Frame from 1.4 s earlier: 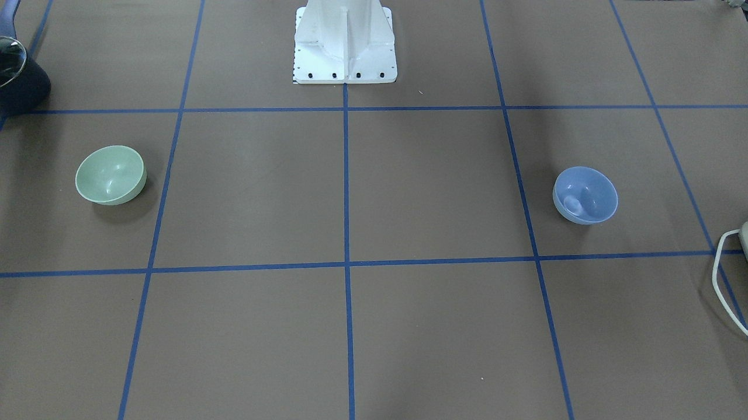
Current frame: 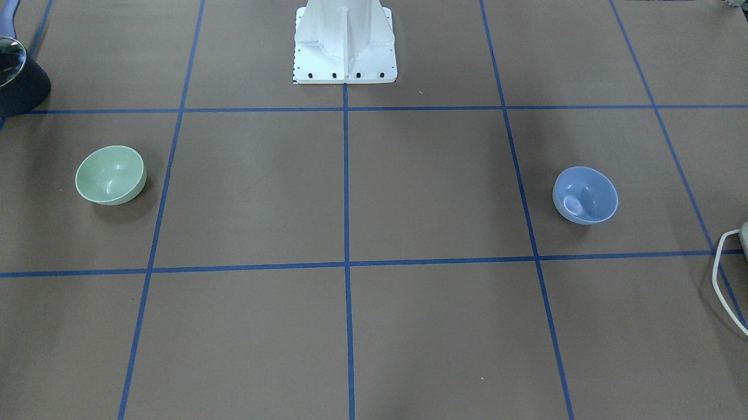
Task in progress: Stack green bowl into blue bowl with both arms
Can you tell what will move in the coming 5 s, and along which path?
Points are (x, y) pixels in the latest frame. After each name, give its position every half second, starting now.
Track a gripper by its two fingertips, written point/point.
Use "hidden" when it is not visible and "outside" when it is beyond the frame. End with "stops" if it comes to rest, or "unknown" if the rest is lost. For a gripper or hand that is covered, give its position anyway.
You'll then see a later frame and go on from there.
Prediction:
blue bowl: (586, 195) (586, 195) (586, 195) (586, 195) (586, 195) (571, 193) (550, 191) (481, 190) (391, 189) (341, 189) (343, 190)
robot's left gripper: outside outside/(712, 173) (690, 196)/(647, 189) (660, 210)/(620, 201) (633, 211)/(607, 204) (611, 207)/(608, 206) (587, 196)/(586, 195) (505, 195)/(504, 195) (398, 188)/(397, 188) (369, 185)/(367, 185) (373, 187)/(371, 187)
robot's right gripper: outside outside outside outside outside outside outside outside (0, 215)/outside stops

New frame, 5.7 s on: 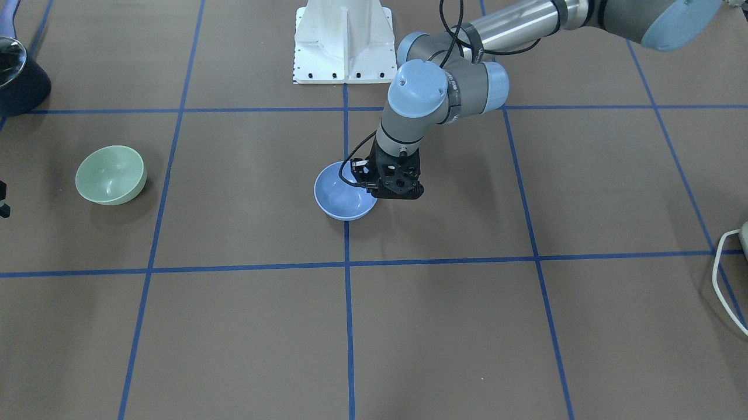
green bowl: (111, 175) (111, 175) (111, 175) (111, 175) (111, 175) (111, 175) (118, 175) (129, 176) (140, 177) (197, 177) (272, 177)
robot's left gripper: (382, 188)/(369, 187) (411, 186)/(371, 181) (537, 202)/(492, 191) (706, 207)/(656, 195) outside outside outside outside outside outside outside
robot's right gripper: (5, 214)/outside (10, 211)/outside (39, 193)/outside (61, 170)/(10, 185) (85, 171)/(36, 185) (99, 180)/(57, 193) (91, 183)/(69, 190) (86, 185)/(81, 186) (105, 185)/(103, 186) (145, 195)/(143, 195) (246, 190)/(244, 190)

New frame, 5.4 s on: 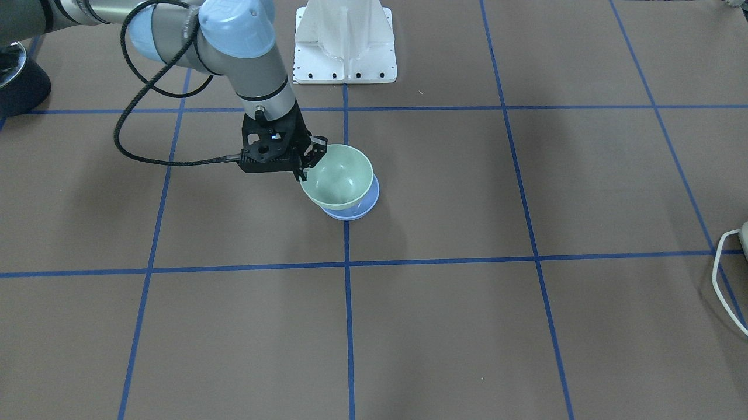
green bowl: (337, 177) (345, 181) stops
robot's right gripper: (305, 182)/(302, 182) (324, 188)/(322, 188) (320, 191)/(318, 191) (317, 191)/(315, 191) (317, 189)/(315, 189) (318, 189)/(316, 189) (319, 198)/(301, 199) (226, 242)/(174, 248) (41, 262)/outside outside outside

